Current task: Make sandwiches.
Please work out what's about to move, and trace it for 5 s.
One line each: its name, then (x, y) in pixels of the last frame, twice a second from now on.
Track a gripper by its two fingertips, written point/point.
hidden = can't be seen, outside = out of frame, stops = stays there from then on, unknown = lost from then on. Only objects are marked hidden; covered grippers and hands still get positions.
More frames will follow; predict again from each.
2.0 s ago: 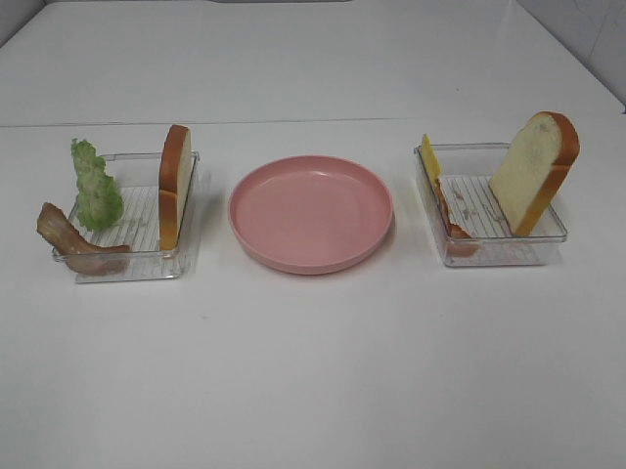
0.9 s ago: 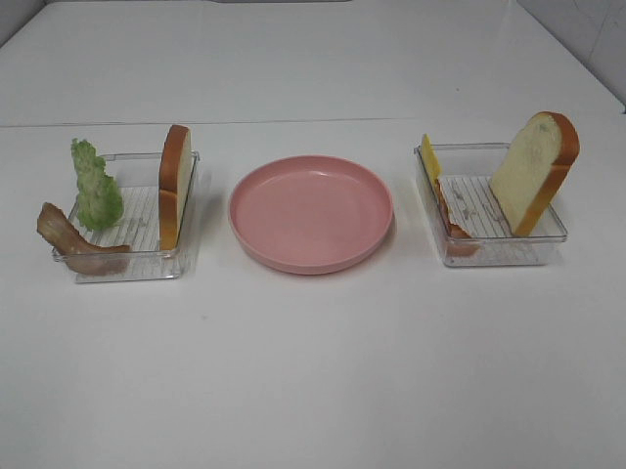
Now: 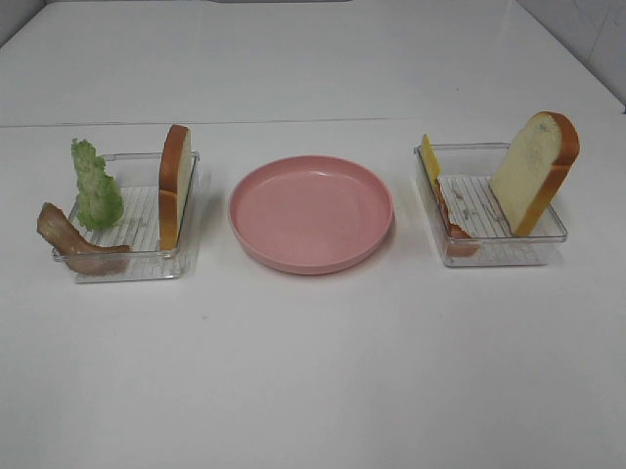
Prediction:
white bread slice: (174, 188) (174, 188) (174, 188) (174, 188) (174, 188) (174, 188) (174, 188) (172, 189) (166, 191) (171, 108) (236, 88)
left gripper: outside outside outside outside (12, 122)/(77, 122) (55, 138)/(121, 142) (99, 155)/(165, 162) (134, 166)/(188, 174) (153, 167)/(169, 170) (143, 77)/(165, 79) (198, 61)/(219, 58)

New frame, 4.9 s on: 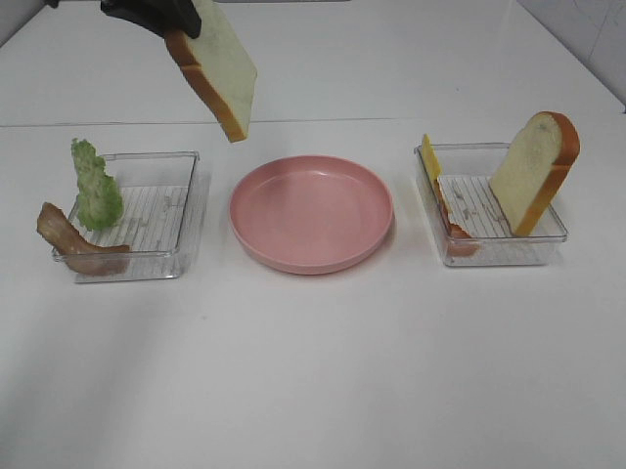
white bread slice: (212, 68) (303, 142) (321, 169) (332, 191) (328, 194) (312, 202) (305, 216) stops
left gripper: (174, 38)/(196, 36) (265, 123)/(284, 119) (281, 151)/(300, 146) (290, 174)/(310, 167) (285, 177)/(310, 169) (259, 188)/(314, 164) (254, 167)/(318, 164) (165, 96)/(236, 94) (101, 70)/(173, 65) (46, 102)/(118, 98) (47, 144)/(110, 142)

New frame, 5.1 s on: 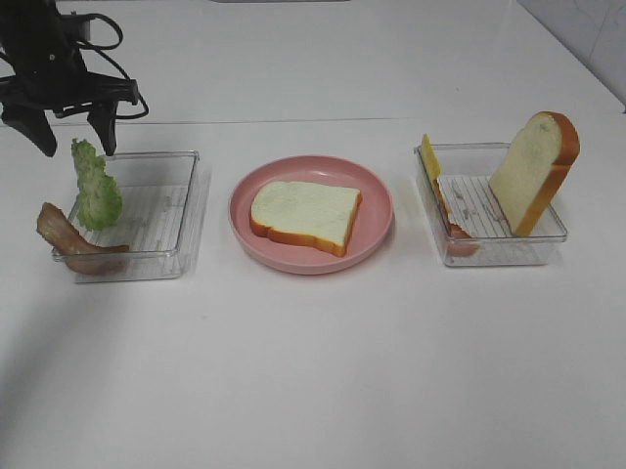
green lettuce leaf: (96, 188) (110, 174) (129, 155) (148, 136) (212, 149) (288, 170) (336, 190) (313, 201) (304, 205) stops
left gripper: (51, 155)/(111, 154) (75, 156)/(122, 156) (103, 139)/(134, 140) (130, 122)/(146, 124) (197, 135)/(210, 137) (274, 156)/(287, 157) (319, 175)/(330, 176) (280, 181)/(303, 181) (230, 151)/(286, 149) (145, 70)/(211, 80) (50, 34)/(100, 34)

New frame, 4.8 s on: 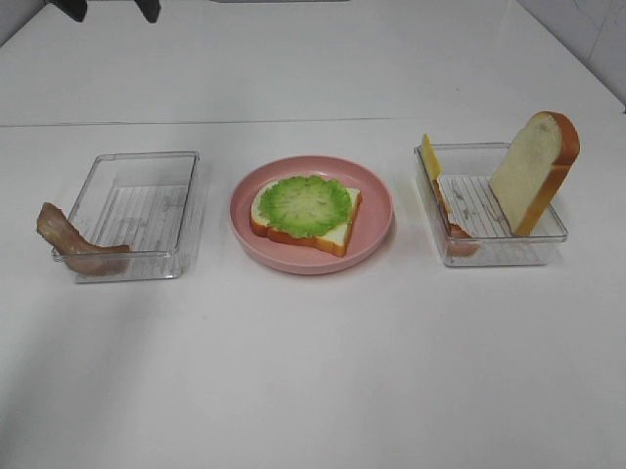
brown bacon strip: (79, 245) (79, 245) (79, 245) (79, 245) (79, 245) (79, 245) (80, 245) (81, 246) (82, 245) (87, 236) (144, 164)
left gripper: (79, 20)/(154, 21) (5, 54)/(19, 54) (0, 125)/(17, 123) (5, 188)/(39, 184) (19, 226)/(81, 220) (32, 236)/(84, 229) (45, 230)/(79, 226) (59, 223)/(71, 225) (61, 223)/(72, 225) (64, 210)/(75, 213) (124, 137)/(134, 136)

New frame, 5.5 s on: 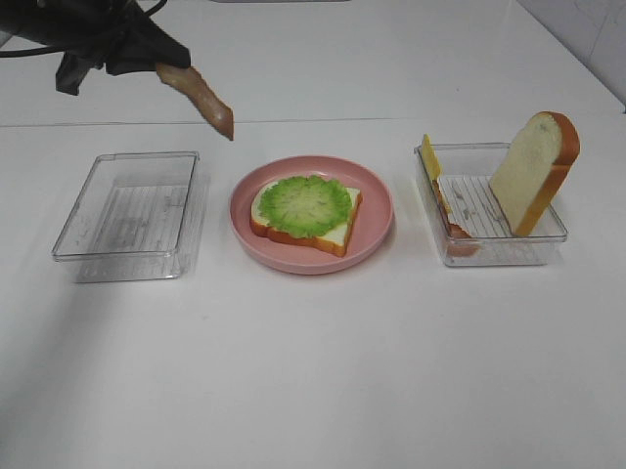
brown bacon strip: (198, 97) (309, 107) (354, 161) (330, 181) (308, 191) (292, 193) (289, 199) stops
left gripper: (180, 69)/(189, 64) (293, 82)/(302, 75) (338, 140)/(348, 133) (307, 162)/(317, 157) (281, 173)/(291, 169) (259, 180)/(287, 169) (236, 148)/(284, 129) (145, 81)/(214, 67) outside outside outside

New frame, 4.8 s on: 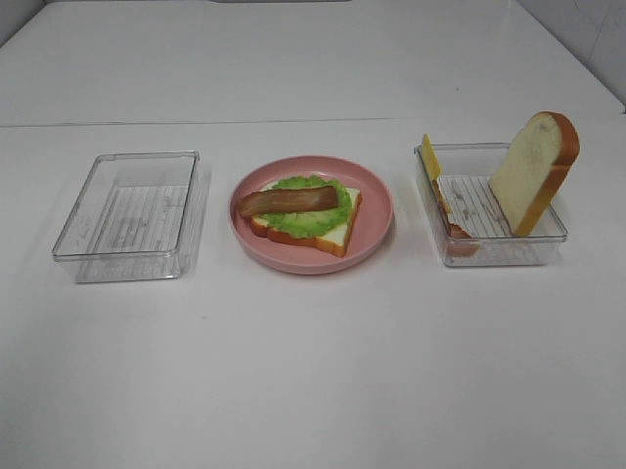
reddish bacon strip: (454, 224) (454, 224) (454, 224) (454, 224) (454, 224) (454, 224) (454, 224) (454, 224) (454, 224) (428, 191) (393, 146)
right gripper: outside outside outside outside (606, 112)/(624, 112) (557, 120)/(607, 119) (448, 154)/(511, 151) (410, 195)/(467, 194) (426, 208)/(451, 203) (418, 173)/(431, 169) (398, 124)/(409, 121)

